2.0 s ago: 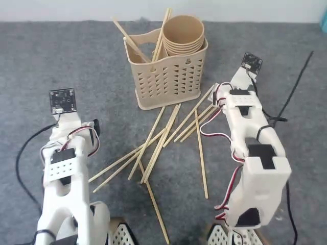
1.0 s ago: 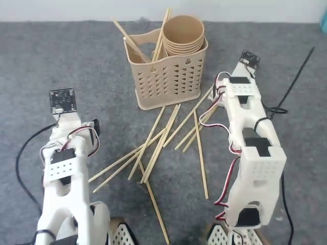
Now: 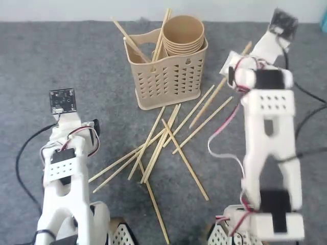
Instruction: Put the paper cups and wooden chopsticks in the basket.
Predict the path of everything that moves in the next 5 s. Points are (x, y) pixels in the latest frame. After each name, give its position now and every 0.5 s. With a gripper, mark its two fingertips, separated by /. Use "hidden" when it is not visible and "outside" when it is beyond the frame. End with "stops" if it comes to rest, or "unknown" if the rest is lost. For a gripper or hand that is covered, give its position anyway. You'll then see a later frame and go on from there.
wooden chopstick: (220, 85) (183, 33) (171, 33) (162, 35) (162, 39) (162, 43) (162, 45) (162, 45) (162, 45) (162, 45) (163, 48)
wooden chopstick: (129, 161) (129, 161) (129, 161) (129, 161) (129, 161) (129, 161) (129, 161) (129, 161) (129, 161) (129, 161) (133, 155)
wooden chopstick: (127, 156) (127, 156) (127, 156) (127, 156) (127, 156) (127, 156) (123, 158) (118, 162) (118, 162) (118, 162) (115, 165)
wooden chopstick: (147, 142) (147, 142) (147, 142) (147, 142) (147, 142) (147, 142) (147, 142) (147, 142) (147, 142) (147, 146) (151, 154)
left gripper: (84, 124)/(96, 120) (85, 125)/(97, 121) (84, 123)/(96, 120) (84, 122)/(97, 121) (92, 128)/(106, 127) (99, 133)/(115, 133) (114, 133)/(131, 135) (132, 132)/(148, 136) (142, 132)/(156, 136) (149, 133)/(160, 139) (154, 135)/(159, 139)
right gripper: (232, 64)/(237, 67) (194, 6)/(201, 9) (174, 11)/(182, 12) (163, 25)/(172, 24) (192, 71)/(200, 72) (221, 118)/(229, 120) (230, 148)/(238, 150) (228, 157)/(236, 159) stops

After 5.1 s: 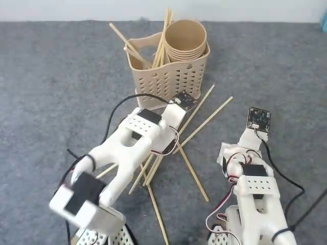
wooden chopstick: (133, 154) (129, 140) (123, 107) (120, 58) (128, 23) (146, 33) (147, 50) stops
left gripper: (155, 136)/(159, 139) (148, 123)/(152, 126) (132, 86)/(138, 85) (116, 34)/(125, 30) (121, 0)/(131, 0) (138, 0)/(152, 0) (115, 49)/(142, 56) (78, 126)/(94, 123) (96, 151)/(113, 153) (96, 151)/(113, 152) (103, 149)/(119, 153)
right gripper: (228, 157)/(236, 159) (228, 157)/(236, 159) (228, 157)/(236, 159) (228, 157)/(236, 159) (228, 157)/(236, 159) (228, 157)/(236, 159) (228, 158)/(236, 159) (228, 159)/(236, 160) (187, 163)/(198, 160) (180, 157)/(190, 153) (183, 156)/(190, 153)

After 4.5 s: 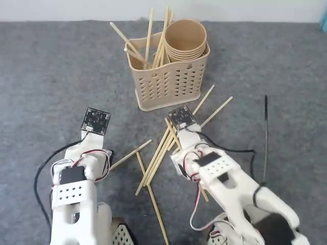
wooden chopstick: (186, 160) (188, 162) (190, 162) (188, 158) (189, 158) (190, 157) (190, 157) (190, 118) (201, 100) (186, 43) (156, 36)
wooden chopstick: (111, 168) (111, 168) (111, 168) (111, 168) (110, 168) (106, 165) (103, 145) (84, 128) (69, 101) (60, 112) (53, 119)
left gripper: (96, 151)/(113, 152) (103, 149)/(119, 153) (111, 147)/(125, 154) (120, 146)/(133, 155) (123, 149)/(131, 157) (125, 146)/(128, 150) (121, 128)/(124, 132) (97, 106)/(101, 109) (67, 73)/(74, 72) (56, 88)/(62, 87) (39, 98)/(45, 96)
right gripper: (180, 157)/(190, 153) (183, 156)/(190, 153) (185, 155)/(189, 153) (184, 156)/(189, 154) (185, 155)/(189, 154) (186, 154)/(191, 153) (186, 153)/(191, 152) (186, 113)/(194, 112) (197, 89)/(206, 87) (182, 41)/(191, 39) (147, 10)/(154, 8)

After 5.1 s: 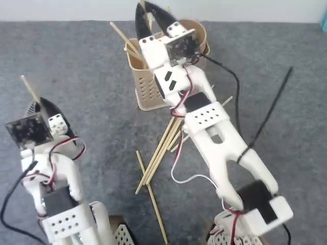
wooden chopstick: (150, 35) (155, 41) (159, 47) (163, 52) stops
wooden chopstick: (51, 120) (63, 98) (75, 76) (91, 53) (125, 27) (138, 46) (143, 59) stops
wooden chopstick: (164, 147) (164, 147) (164, 147) (164, 147) (164, 147) (164, 147) (164, 147) (164, 147) (164, 147) (161, 145) (157, 144)
wooden chopstick: (156, 154) (156, 154) (156, 154) (156, 154) (156, 154) (156, 154) (156, 154) (156, 154) (156, 154) (153, 153) (149, 152)
left gripper: (36, 100)/(41, 97) (50, 85)/(57, 82) (65, 71)/(72, 66) (84, 51)/(91, 46) (119, 11)/(126, 10) (125, 30)/(143, 31) (111, 70)/(149, 73) (115, 127)/(151, 130) (137, 142)/(162, 147) (148, 144)/(160, 148) (151, 146)/(156, 149)
right gripper: (139, 4)/(146, 2) (159, 51)/(165, 49) (179, 98)/(185, 97) (196, 135)/(202, 134) (204, 132)/(208, 132) stops

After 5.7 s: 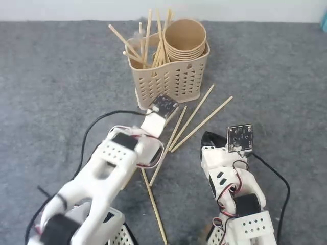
wooden chopstick: (153, 144) (136, 134) (121, 126) (112, 119) (112, 119) (112, 119) (109, 119) stops
wooden chopstick: (202, 124) (202, 124) (202, 124) (202, 124) (202, 124) (202, 122) (212, 121) (222, 77) (211, 22) (174, 15) (163, 41)
left gripper: (147, 150)/(151, 153) (133, 136)/(138, 139) (119, 126)/(125, 128) (109, 119)/(115, 119) (109, 119)/(115, 119) (109, 119)/(115, 119) (106, 119)/(111, 119) stops
right gripper: (205, 132)/(209, 132) (206, 135)/(210, 135) (203, 134)/(208, 134) (194, 124)/(202, 123) (200, 118)/(211, 120) (206, 114)/(212, 117) (215, 112)/(219, 115) (223, 69)/(228, 71) (207, 18)/(215, 19) (175, 1)/(181, 1) (162, 15)/(178, 11)

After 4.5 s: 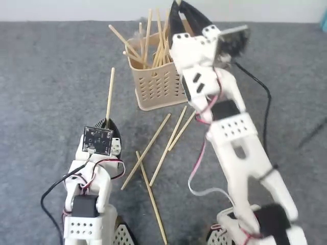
wooden chopstick: (107, 119) (107, 119) (107, 119) (107, 119) (95, 99) (98, 86) (124, 47) (141, 19) (140, 21) (144, 46) (145, 53)
wooden chopstick: (174, 15) (163, 41) (158, 50) stops
left gripper: (105, 118)/(110, 118) (105, 118)/(110, 118) (105, 118)/(110, 118) (105, 118)/(110, 118) (92, 102)/(98, 98) (96, 88)/(104, 86) (121, 45)/(129, 46) (138, 7)/(145, 7) (139, 6)/(145, 6) (129, 10)/(147, 15) (128, 84)/(146, 90)
right gripper: (175, 1)/(181, 1) (162, 15)/(178, 11) (169, 29)/(176, 29) (201, 104)/(208, 103) (208, 138)/(213, 137) (208, 142)/(213, 141) stops

